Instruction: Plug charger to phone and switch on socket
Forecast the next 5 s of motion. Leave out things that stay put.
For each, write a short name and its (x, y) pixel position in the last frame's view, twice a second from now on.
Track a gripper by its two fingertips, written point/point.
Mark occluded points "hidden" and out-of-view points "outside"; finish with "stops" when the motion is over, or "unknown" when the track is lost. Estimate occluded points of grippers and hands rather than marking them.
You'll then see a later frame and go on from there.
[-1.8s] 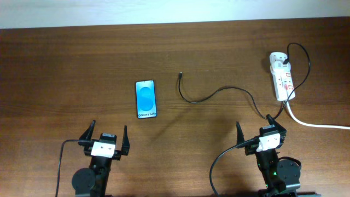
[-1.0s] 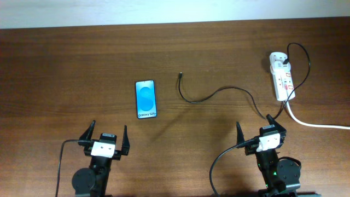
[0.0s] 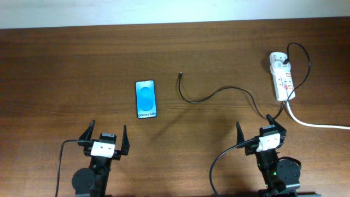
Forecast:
robot's left gripper: (94, 122)/(124, 127) (98, 122)/(128, 127) (95, 93)/(126, 102) (128, 69)/(153, 76) (143, 78)/(166, 82) (133, 93)/(157, 91) (132, 98)/(155, 95) (132, 97)/(155, 94) (133, 99)/(156, 97) (135, 102)/(158, 100) (138, 101)/(156, 99)

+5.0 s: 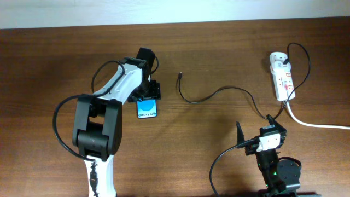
blue-screen Galaxy phone: (146, 99) (146, 96) (147, 89) (147, 79) (149, 72) (157, 71) (165, 71) (171, 67) (171, 62) (168, 61) (167, 62)
robot's left gripper: (138, 101)/(156, 99) (138, 101)/(156, 100) (137, 87)/(156, 84) (137, 84)/(156, 82) (137, 69)/(157, 66) (143, 67)/(162, 59) (162, 75)/(178, 61) (167, 73)/(177, 52) (172, 69)/(180, 45) (163, 68)/(173, 46) (157, 68)/(168, 48)
robot's right gripper: (238, 122)/(267, 115) (238, 122)/(267, 115) (238, 122)/(267, 115) (238, 122)/(267, 115) (239, 120)/(268, 114) (242, 118)/(269, 114) (235, 114)/(260, 114) (229, 116)/(253, 115) (226, 119)/(249, 117) (224, 114)/(243, 115) (219, 101)/(230, 104)

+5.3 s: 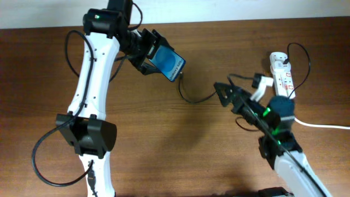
blue-screen Galaxy phone: (166, 62) (163, 66) (166, 73) (171, 77) (172, 78) (173, 79) (175, 80) stops
robot's left gripper: (161, 69)/(172, 50) (157, 73)/(169, 54) (159, 82)/(172, 65) (165, 84)/(179, 68) (165, 83)/(179, 68) (165, 85)/(179, 69) (169, 87)/(184, 72) stops
robot's right gripper: (214, 83)/(225, 88) (189, 79)/(200, 82) (183, 80)/(193, 85) (184, 80)/(192, 88) (178, 78)/(187, 85) (176, 76)/(184, 81) (175, 78)/(181, 82) (176, 79)/(180, 82) (176, 79)/(179, 81) stops

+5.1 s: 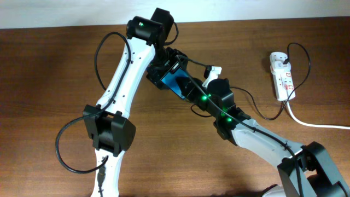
blue-screen Galaxy phone: (176, 80) (180, 83) (200, 78) (228, 59) (217, 46) (201, 43) (195, 44) (196, 42) (197, 38) (199, 35) (200, 31)
robot's left gripper: (168, 88)/(185, 70) (167, 89)/(186, 69) (176, 70)/(197, 55) (170, 51)/(185, 37) (179, 43)/(190, 26) (183, 36)/(191, 16) (194, 35)/(200, 23) (194, 27)/(197, 20) (195, 22)/(196, 19) (196, 18)/(197, 16) (198, 12)/(199, 8)
robot's right gripper: (178, 79)/(178, 79) (182, 79)/(182, 79) (205, 79)/(205, 79) (239, 61)/(239, 61) (218, 44)/(218, 44) (203, 44)/(203, 44) (196, 46)/(196, 47) (198, 44)/(198, 44) (199, 41)/(199, 41) (199, 38)/(199, 38) (203, 33)/(203, 33)

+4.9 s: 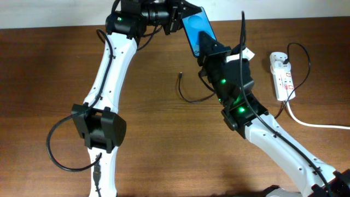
blue-screen Galaxy phone: (200, 32) (201, 29) (200, 29) (200, 28) (197, 30) (175, 39) (154, 47) (141, 52) stops
robot's left gripper: (198, 13)/(199, 9) (199, 10)/(200, 7) (202, 16)/(204, 11) (203, 14)/(203, 13) (203, 13)/(204, 13) (181, 4)/(182, 4) (148, 35)/(148, 34) (143, 38)/(144, 38) stops
robot's right gripper: (203, 34)/(202, 34) (203, 32)/(203, 32) (201, 32)/(201, 32) (202, 32)/(202, 32) (203, 31)/(203, 33) (207, 30)/(204, 53) (213, 75)/(230, 93) (201, 83)/(217, 87) (181, 71)/(191, 73) (179, 79)/(186, 81) (175, 79)/(181, 81)

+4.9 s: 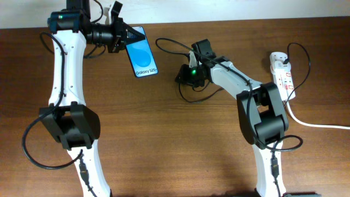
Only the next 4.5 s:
blue-screen Galaxy phone: (141, 52) (141, 52) (141, 52) (143, 50) (152, 40) (153, 32) (153, 28) stops
black charger cable: (248, 92) (247, 92) (247, 92) (242, 90) (234, 90) (225, 91) (223, 91) stops
robot's left gripper: (143, 38)/(144, 37) (143, 38)/(144, 37) (144, 38)/(144, 37) (146, 35)/(146, 35) (156, 21)/(156, 20) (155, 16)/(156, 15) (156, 13)/(156, 12) stops
robot's right gripper: (175, 79)/(182, 81) (174, 79)/(177, 81) (177, 84)/(177, 84) (188, 68)/(189, 68) (177, 75)/(177, 75) (166, 71)/(166, 71) (163, 71)/(163, 71) stops

